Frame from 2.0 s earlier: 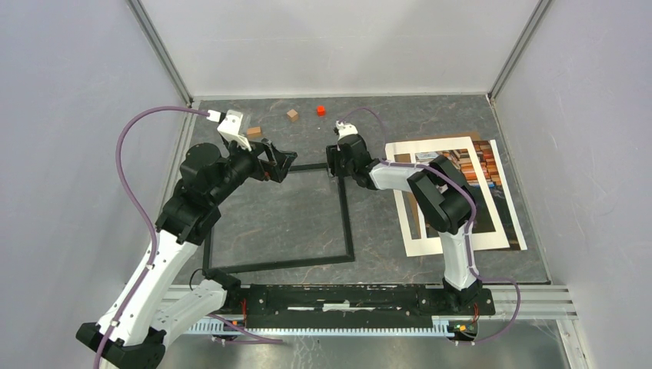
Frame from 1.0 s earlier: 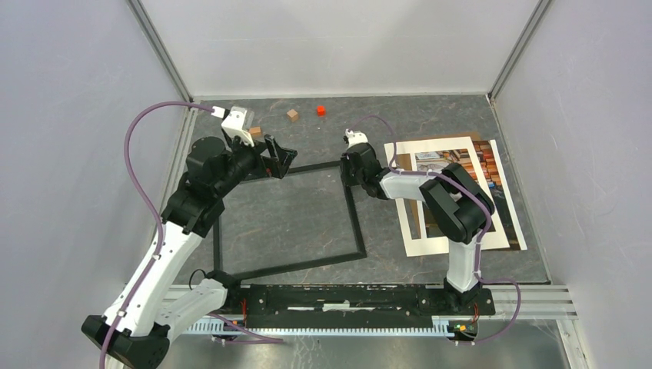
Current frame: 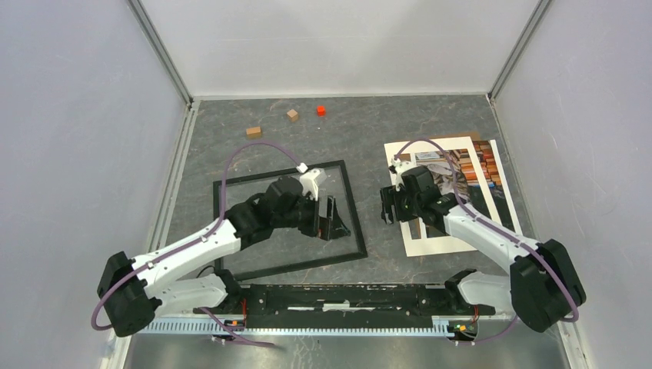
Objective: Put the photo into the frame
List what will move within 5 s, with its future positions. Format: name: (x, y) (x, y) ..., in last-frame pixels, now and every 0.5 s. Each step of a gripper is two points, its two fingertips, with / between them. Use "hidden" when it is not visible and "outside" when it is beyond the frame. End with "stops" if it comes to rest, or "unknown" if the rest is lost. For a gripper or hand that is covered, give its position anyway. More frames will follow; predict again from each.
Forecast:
white mat border: (442, 195) (442, 195) (440, 195) (438, 195) (438, 195) (438, 195) (439, 193) (442, 189) (452, 190) stops
robot's left gripper: (328, 225)/(348, 230) (337, 223)/(359, 228) (342, 215)/(362, 212) (375, 233)/(392, 227) (386, 243)/(406, 237) (390, 248)/(409, 239) (397, 248)/(414, 238) (397, 244)/(413, 234) (400, 227)/(412, 217) (397, 225)/(408, 218) (384, 219)/(403, 212)
robot's right gripper: (383, 215)/(402, 209) (397, 221)/(413, 217) (389, 220)/(403, 216) (424, 213)/(440, 215) (424, 223)/(438, 229) (429, 222)/(446, 228) (423, 226)/(438, 232) stops

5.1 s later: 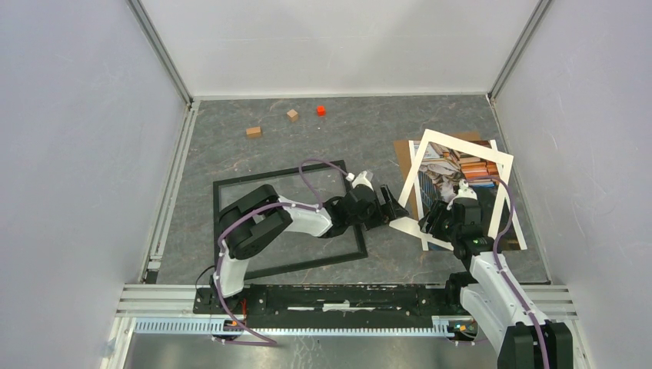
white mat border: (455, 191) (455, 190) (446, 181) (431, 166) (407, 166) (394, 165) (386, 155) (312, 114) (293, 165) (288, 197) (286, 204)
robot's left gripper: (388, 220)/(407, 213) (399, 224)/(409, 217) (396, 218)/(396, 218) (384, 185)/(384, 185) (360, 183)/(360, 183) (350, 182)/(350, 182) (335, 178)/(353, 169) (225, 144)/(245, 152) (190, 142)/(214, 159) (266, 135)/(297, 143) (262, 150)/(294, 158)
robot's right gripper: (420, 223)/(435, 228) (420, 222)/(435, 227) (418, 223)/(437, 228) (408, 200)/(430, 195) (371, 218)/(389, 198) (386, 207)/(399, 197) (399, 194)/(399, 194) (354, 161)/(354, 161) (327, 175)/(327, 175) (339, 199)/(339, 199) (343, 200)/(343, 200)

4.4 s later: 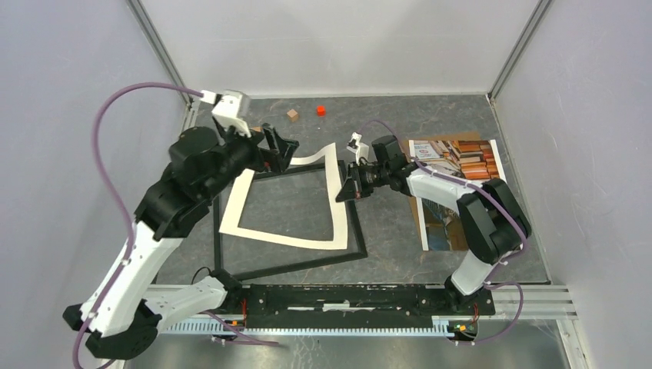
white mat border: (288, 197) (286, 204) (285, 210) (284, 214) stops
robot's left gripper: (263, 133)/(295, 140) (263, 150)/(295, 157) (267, 151)/(298, 159) (273, 152)/(303, 161) (276, 153)/(306, 163) (277, 153)/(306, 164) (277, 153)/(306, 164) (277, 154)/(306, 164) (276, 153)/(305, 163) (281, 154)/(309, 165) (320, 179)/(344, 182)
robot's right gripper: (337, 199)/(337, 199) (343, 201)/(343, 201) (339, 201)/(339, 201) (338, 202)/(338, 202) (336, 201)/(338, 200) (338, 198)/(348, 194) (340, 192)/(350, 189) (329, 172)/(335, 171) (329, 174)/(336, 173) (359, 169)/(377, 163) (424, 199)/(446, 201)

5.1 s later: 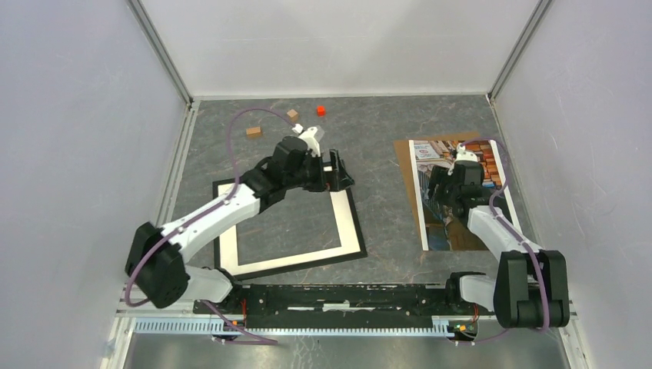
robot's left gripper: (331, 182)/(354, 182) (386, 156)/(408, 156) (399, 143)/(420, 139) (402, 148)/(423, 144) (389, 165)/(410, 161) (397, 238)/(419, 239) (392, 234)/(412, 233) (407, 224)/(428, 226) (382, 231)/(402, 239) (360, 223)/(380, 242) (358, 226)/(377, 250)
robot's right gripper: (428, 190)/(449, 194) (442, 175)/(461, 184) (443, 184)/(461, 192) (430, 176)/(446, 181) (424, 186)/(442, 191) (438, 198)/(456, 205) (422, 204)/(443, 209) (457, 201)/(483, 213) (439, 207)/(464, 214) (436, 195)/(463, 203) (489, 204)/(516, 219)

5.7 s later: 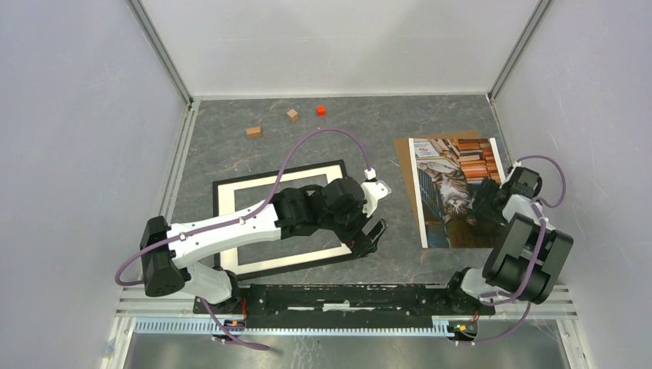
robot's left gripper: (356, 224)/(375, 248) (350, 215)/(371, 237) (350, 216)/(370, 237) (352, 219)/(371, 241) (352, 219)/(371, 241) (353, 220)/(372, 241) (353, 220)/(371, 242) (353, 221)/(372, 243) (351, 217)/(371, 237) stops
robot's right gripper: (473, 209)/(498, 222) (430, 199)/(454, 207) (480, 208)/(503, 228) (516, 234)/(529, 261) (503, 224)/(514, 240) (509, 225)/(519, 243) (508, 226)/(513, 235) (514, 217)/(514, 217) (520, 182)/(520, 182) (501, 210)/(513, 226) (499, 197)/(519, 216)

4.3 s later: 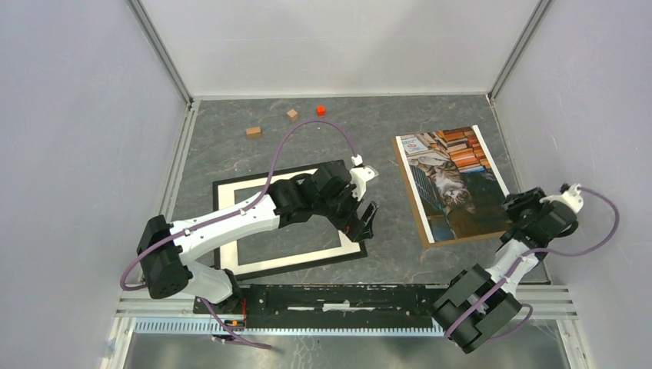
cat photo: (455, 183) (455, 183) (451, 182) (443, 180) (435, 178) (430, 177) stops
brown backing board: (452, 186) (452, 186) (448, 185) (441, 183) (434, 181) (428, 180) stops
robot's left gripper: (352, 215)/(372, 235) (354, 215)/(372, 234) (354, 219)/(373, 237) (354, 220)/(373, 237) (355, 220)/(373, 238) (354, 223)/(375, 236) (385, 207)/(409, 210) (387, 206)/(410, 204) stops
robot's right gripper: (511, 195)/(519, 203) (495, 206)/(512, 225) (505, 191)/(526, 209) (497, 197)/(518, 213) (473, 201)/(492, 216) (461, 205)/(480, 219) (461, 205)/(480, 218) (460, 205)/(480, 218) (462, 208)/(482, 223) (461, 210)/(480, 222) (458, 211)/(476, 223)

